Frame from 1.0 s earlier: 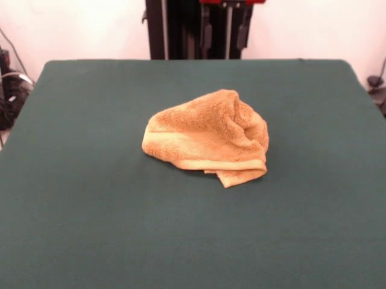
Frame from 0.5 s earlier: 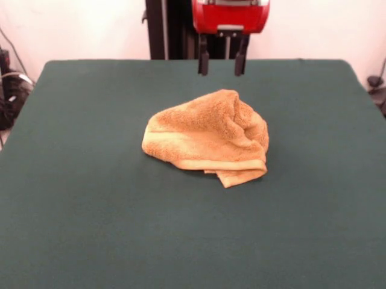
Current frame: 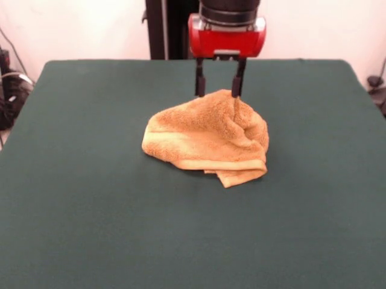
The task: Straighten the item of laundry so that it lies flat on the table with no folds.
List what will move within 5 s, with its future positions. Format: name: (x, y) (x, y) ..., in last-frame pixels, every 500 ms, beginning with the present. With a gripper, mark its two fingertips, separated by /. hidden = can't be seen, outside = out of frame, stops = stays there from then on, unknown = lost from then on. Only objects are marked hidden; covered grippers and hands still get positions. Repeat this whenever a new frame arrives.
red and black robot gripper: (200, 96)/(236, 97) (192, 121)/(229, 121) (195, 141)/(231, 140) (200, 160)/(235, 157) (201, 170)/(235, 166) (203, 174)/(237, 171) (212, 181)/(245, 178) (220, 183)/(252, 179) (223, 184)/(255, 179) (224, 184)/(256, 180) (225, 184)/(252, 180)

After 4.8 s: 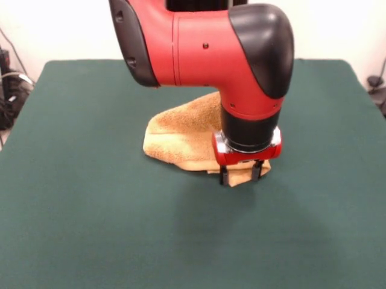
orange towel: (214, 138) (213, 137) (212, 136) (211, 132) (212, 128) (212, 128) (214, 129) (217, 127) (230, 120) (240, 114) (244, 110)
red and black robot gripper: (224, 184)/(255, 180) (227, 183)/(246, 180) (228, 182)/(240, 180) (217, 168)/(229, 167) (203, 147)/(217, 146) (199, 143)/(213, 143) (199, 143)/(213, 140) (215, 135)/(229, 128) (265, 107)/(276, 97) (296, 80)/(304, 67) (303, 63)/(310, 49)

